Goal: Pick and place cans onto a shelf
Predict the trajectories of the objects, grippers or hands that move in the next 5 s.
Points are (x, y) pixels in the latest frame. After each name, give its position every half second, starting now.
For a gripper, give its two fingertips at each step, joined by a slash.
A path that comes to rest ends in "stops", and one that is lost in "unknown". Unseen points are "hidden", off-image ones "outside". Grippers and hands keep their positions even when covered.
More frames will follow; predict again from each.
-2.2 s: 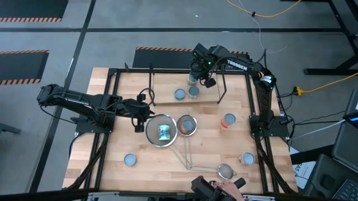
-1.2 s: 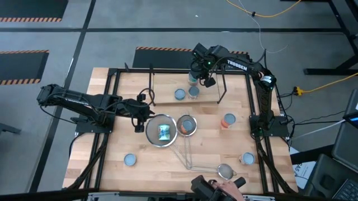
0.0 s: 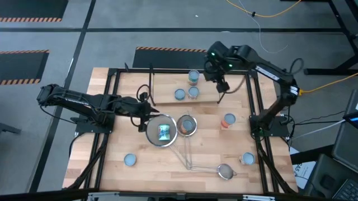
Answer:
robot's left gripper: (160, 112)/(160, 115) (165, 111)/(165, 116) (172, 120)/(171, 125) (168, 122)/(168, 127) (167, 120)/(168, 125) (165, 124)/(166, 128) (164, 130)/(165, 134) (164, 130)/(165, 133) stops
robot's right gripper: (207, 82)/(206, 81) (218, 103)/(217, 102) (217, 120)/(216, 119) (213, 128)/(212, 127) stops

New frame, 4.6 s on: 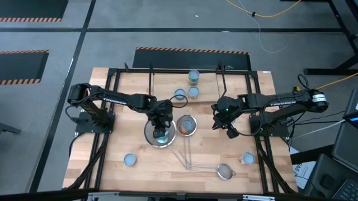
teal-label can: (163, 135) (166, 133) (178, 121) (180, 80) stops
robot's left gripper: (165, 132)/(165, 132) (167, 130)/(167, 130) (176, 117)/(176, 117) (177, 81)/(177, 81) (180, 67)/(180, 67) (180, 76)/(180, 76) stops
robot's right gripper: (213, 130)/(212, 128) (213, 130)/(212, 128) (213, 130)/(212, 128) (218, 127)/(217, 126) (220, 125)/(219, 124) stops

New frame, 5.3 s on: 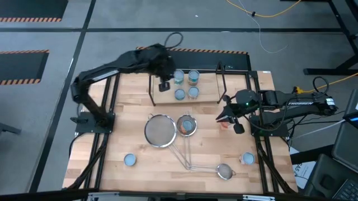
robot's left gripper: (173, 75)/(174, 78) (166, 102)/(166, 105) (170, 108)/(170, 111) stops
robot's right gripper: (217, 122)/(216, 120) (224, 120)/(223, 114) (234, 125)/(232, 119) (233, 126)/(231, 121) (232, 124)/(231, 120) (227, 122)/(227, 122) (230, 122)/(230, 122) (229, 123)/(230, 122) (228, 124)/(230, 122) (231, 123)/(233, 121) (236, 124)/(236, 121)

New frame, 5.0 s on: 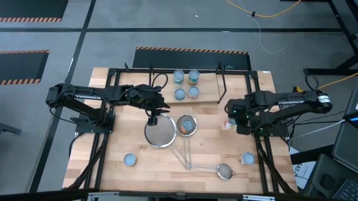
can with colorful fruit label: (230, 123) (230, 123) (230, 123) (230, 122) (229, 122) (220, 122) (210, 111) (205, 85) hidden hidden hidden
robot's left gripper: (170, 108)/(170, 111) (170, 108)/(170, 111) (170, 108)/(170, 111) (170, 108)/(170, 111) (161, 108)/(161, 112) (155, 117)/(154, 120) stops
robot's right gripper: (236, 124)/(236, 121) (237, 125)/(237, 121) (237, 126)/(237, 122) (237, 124)/(236, 122) (235, 125)/(235, 125) (227, 127)/(227, 127) (214, 114)/(214, 114) (210, 88)/(210, 88) (209, 70)/(209, 69) (208, 71)/(209, 70) (208, 76)/(208, 75)

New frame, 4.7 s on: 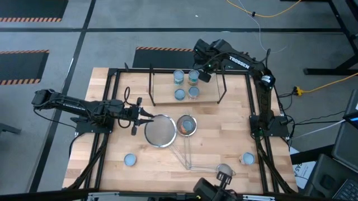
robot's right gripper: (208, 72)/(208, 71) (209, 78)/(209, 77) (208, 80)/(209, 79) (208, 80)/(209, 79) (207, 79)/(208, 77) (207, 76)/(208, 74) (195, 91)/(196, 89) (193, 114)/(192, 111) (196, 130)/(195, 127) (191, 131)/(190, 128) (191, 131)/(190, 129)

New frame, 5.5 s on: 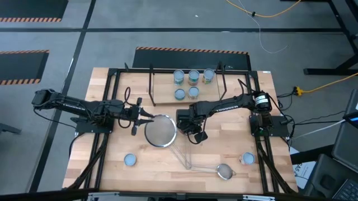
orange-label can: hidden hidden hidden hidden (187, 126) (186, 126) (186, 127) (195, 129) (207, 132) (216, 134) (218, 135)
robot's right gripper: (193, 132)/(191, 130) (192, 129)/(191, 128) (192, 128)/(192, 128) (199, 128)/(199, 127) (198, 124)/(197, 120) (192, 125)/(191, 119) (191, 122)/(191, 122) (197, 123)/(197, 123) (211, 130)/(211, 130) (222, 132)/(222, 132) (221, 133)/(223, 132)

